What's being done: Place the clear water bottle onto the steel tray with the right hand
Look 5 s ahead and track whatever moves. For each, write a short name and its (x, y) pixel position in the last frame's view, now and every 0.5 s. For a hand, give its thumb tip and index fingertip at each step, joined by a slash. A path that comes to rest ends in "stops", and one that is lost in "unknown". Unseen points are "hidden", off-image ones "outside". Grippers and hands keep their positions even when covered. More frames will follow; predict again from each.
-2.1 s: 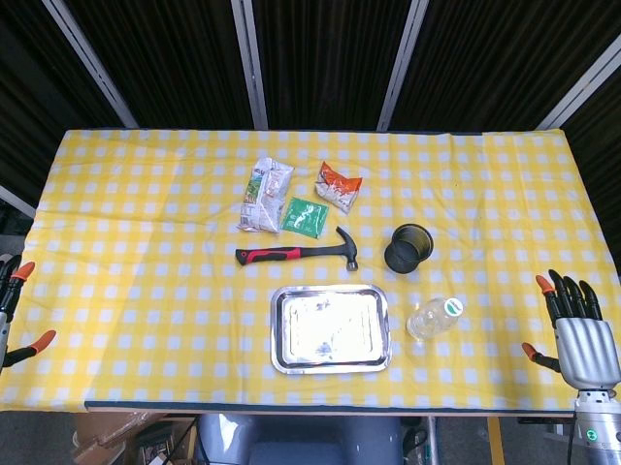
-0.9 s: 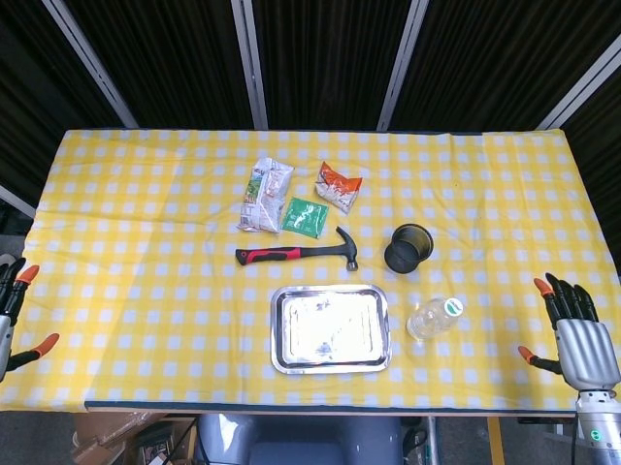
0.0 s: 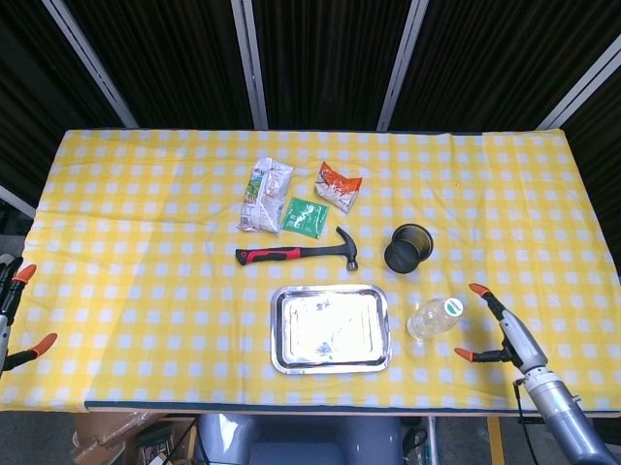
clear water bottle: (433, 319) (433, 319) (430, 319) (431, 318) (419, 315) (395, 312) (400, 295) (436, 264) (415, 295) (432, 282) (445, 279)
right hand: (455, 350)/(470, 285) (430, 346)/(439, 285) (414, 341)/(416, 300) (407, 323)/(408, 308) (393, 322)/(394, 305) (370, 320)/(372, 303) (373, 304)/(376, 286) (404, 272)/(408, 252) (389, 307)/(392, 294) (402, 292)/(405, 273) (413, 289)/(416, 268)

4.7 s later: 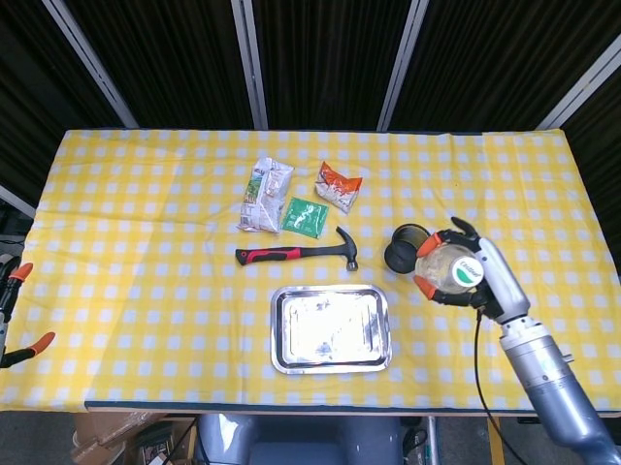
clear water bottle: (448, 268) (443, 286) (409, 305) (407, 307) (468, 304) (438, 313) (352, 321) (409, 321) (475, 320) (398, 325) (341, 320)
right hand: (414, 277)/(418, 255) (412, 296)/(414, 278) (382, 316)/(384, 298) (381, 317)/(384, 300) (440, 310)/(443, 297) (412, 322)/(412, 307) (329, 333)/(329, 319) (384, 329)/(385, 316) (448, 326)/(450, 313) (374, 335)/(375, 320) (320, 331)/(321, 316)

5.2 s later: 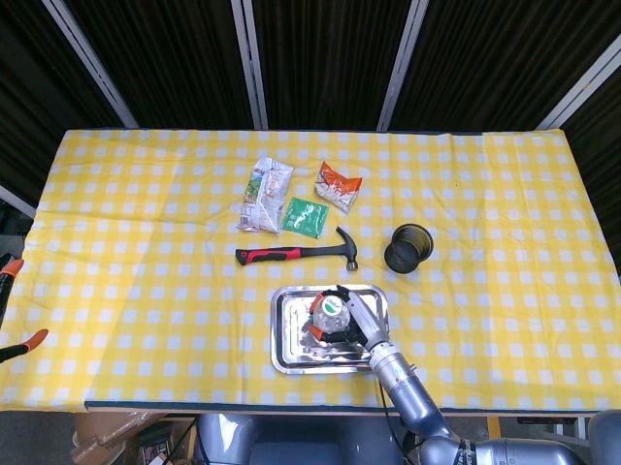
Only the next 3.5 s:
clear water bottle: (330, 316) (343, 315) (342, 323) (339, 329) stops
right hand: (309, 326)/(310, 312) (321, 322)/(323, 308) (322, 331)/(323, 313) (323, 340)/(322, 304) (338, 346)/(343, 285) (410, 359)/(412, 290) (477, 359)/(474, 288) (522, 346)/(532, 280)

